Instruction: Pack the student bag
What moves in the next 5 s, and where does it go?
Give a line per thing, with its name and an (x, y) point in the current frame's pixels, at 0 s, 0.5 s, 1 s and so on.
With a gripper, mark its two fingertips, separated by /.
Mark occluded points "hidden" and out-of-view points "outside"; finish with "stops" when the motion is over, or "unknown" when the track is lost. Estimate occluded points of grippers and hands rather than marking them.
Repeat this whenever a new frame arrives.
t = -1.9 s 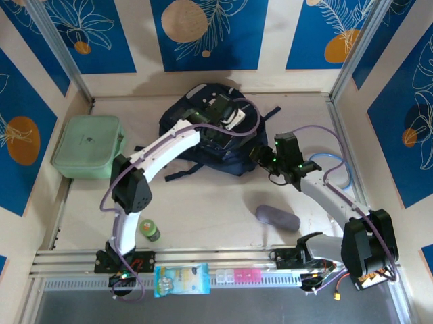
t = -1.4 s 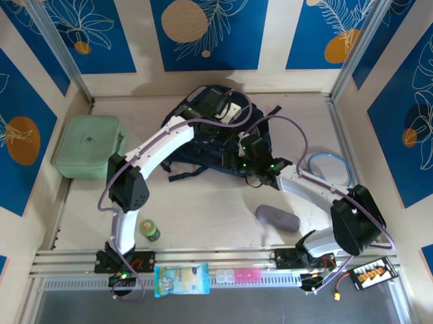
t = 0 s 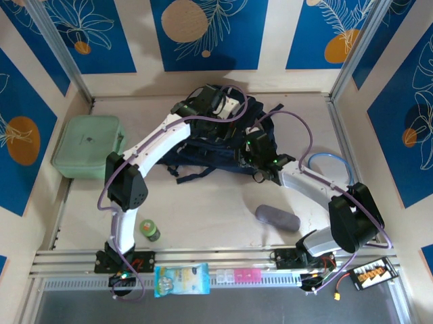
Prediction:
navy blue backpack: (219, 133) (219, 133) (219, 133) (219, 133) (218, 133) (217, 133) (214, 132) (209, 133) stops
robot's left gripper: (231, 131)/(231, 131) (231, 131)/(231, 131) (231, 131)/(231, 131) (231, 132)/(231, 132) (230, 131)/(230, 131) (224, 135)/(232, 138) (198, 159)/(211, 155) (195, 168)/(199, 161) (188, 159)/(190, 153) (192, 156)/(194, 151) (194, 152)/(194, 152)
robot's right gripper: (240, 152)/(245, 152) (242, 152)/(247, 152) (246, 154)/(251, 154) (244, 155)/(249, 154) (245, 155)/(246, 155) (243, 158)/(243, 158) (234, 164)/(234, 164) (215, 167)/(216, 166) stops

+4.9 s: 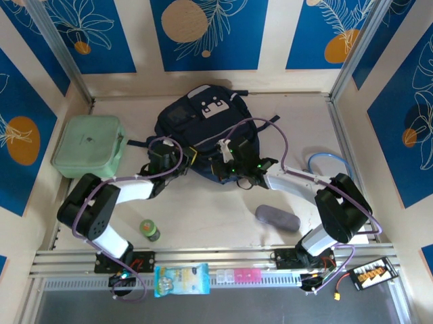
navy blue backpack: (208, 133) (207, 133) (206, 133) (206, 133) (206, 133) (206, 133) (209, 135) (210, 140) (209, 142) stops
robot's left gripper: (194, 152)/(194, 152) (192, 152)/(192, 152) (192, 152)/(192, 152) (192, 151)/(192, 151) (192, 151)/(192, 151) (192, 151)/(192, 151) (190, 150)/(190, 150) (166, 147)/(174, 140) (163, 162)/(170, 151) (169, 159)/(172, 152) (172, 157)/(173, 157)
robot's right gripper: (214, 168)/(214, 168) (231, 164)/(231, 164) (234, 159)/(237, 159) (230, 155)/(238, 154) (232, 158)/(237, 157) (240, 155)/(240, 155) (240, 156)/(241, 156) (215, 168)/(215, 168) (188, 166)/(189, 166) (187, 166)/(187, 166) (193, 170)/(194, 170)

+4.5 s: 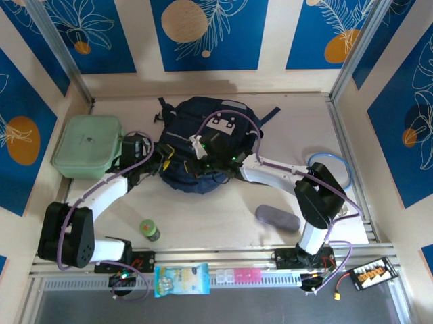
robot's left gripper: (169, 159)/(172, 152) (172, 157)/(173, 157) (169, 155)/(169, 155) (156, 153)/(166, 147) (188, 152)/(202, 160) (201, 151)/(206, 162) (207, 152)/(207, 153) (209, 154)/(209, 154) stops
robot's right gripper: (187, 166)/(187, 166) (193, 170)/(193, 170) (229, 164)/(230, 164) (233, 157)/(233, 157) (230, 156)/(230, 156) (230, 154)/(230, 154) (234, 152)/(234, 152) (242, 146)/(242, 146) (247, 141)/(249, 141) (232, 137)/(244, 139) (221, 143)/(232, 144)

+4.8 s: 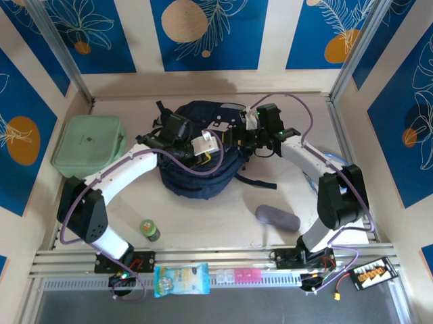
navy blue backpack: (206, 148) (205, 148) (204, 148) (204, 148) (204, 148) (206, 147) (206, 147) (206, 146) (202, 146) (198, 146) (196, 146)
robot's left gripper: (208, 157)/(208, 157) (208, 158)/(208, 158) (208, 158)/(208, 158) (207, 158)/(207, 158) (207, 157)/(207, 157) (213, 159)/(213, 159) (214, 157)/(214, 157) (212, 157)/(213, 158) (196, 153)/(205, 163) (206, 169)/(218, 170) (210, 158)/(218, 158)
robot's right gripper: (224, 139)/(235, 140) (219, 151)/(229, 151) (220, 159)/(225, 158) (223, 159)/(224, 159) (224, 159)/(224, 159) (222, 164)/(223, 164) (242, 145)/(250, 150) (228, 147)/(234, 153) (221, 155)/(222, 156) (213, 152)/(214, 153) (211, 151)/(211, 152)

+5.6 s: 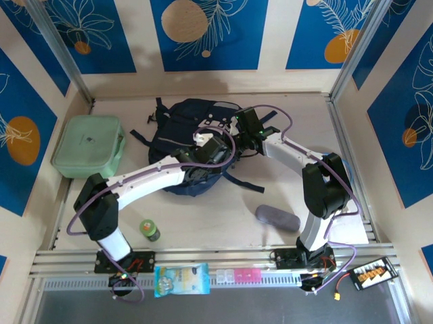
navy blue backpack: (196, 146) (196, 145) (195, 145) (195, 145) (197, 146) (204, 146) (221, 142) (228, 141) (226, 138) (221, 134) (221, 134)
robot's left gripper: (206, 162)/(212, 162) (203, 163)/(210, 163) (202, 162)/(215, 162) (204, 162)/(206, 162) (199, 163)/(199, 163) (181, 160)/(181, 160) (200, 156)/(200, 156) (224, 162)/(224, 162) (212, 163)/(212, 163) (194, 147)/(198, 149) (153, 142)/(178, 146)
robot's right gripper: (210, 151)/(211, 151) (210, 150)/(210, 151) (209, 150)/(210, 150) (209, 150)/(210, 150) (212, 150)/(213, 151) (229, 147)/(230, 147) (247, 141)/(255, 148) (243, 149)/(248, 156) (246, 149)/(247, 149) (234, 139)/(238, 143) (259, 171)/(274, 181)

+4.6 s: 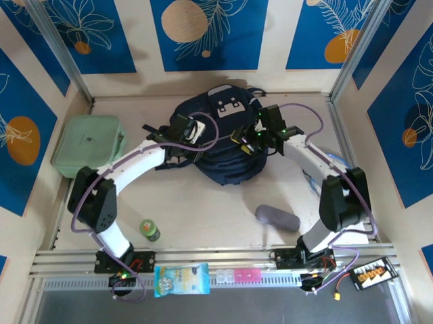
gray glasses case: (277, 218) (277, 218) (277, 217) (276, 201) (273, 194) (270, 191) (270, 190) (272, 188) (274, 187) (267, 171) (255, 146)
robot's left gripper: (189, 146)/(198, 151) (148, 143)/(174, 146) (148, 144)/(173, 148) (150, 145)/(174, 149) (150, 146)/(174, 149) (161, 143)/(184, 148) (195, 132)/(214, 145) (222, 137)/(230, 152) (223, 140)/(228, 154) (225, 135)/(225, 136) (228, 123)/(228, 123)
robot's right gripper: (235, 139)/(243, 147) (263, 187)/(279, 197) (271, 222)/(287, 232) (271, 199)/(284, 211) (265, 185)/(279, 197) (263, 186)/(275, 195) (263, 188)/(275, 196) (266, 185)/(278, 194) (269, 182)/(280, 192) (266, 168)/(274, 179) (250, 129)/(258, 140)

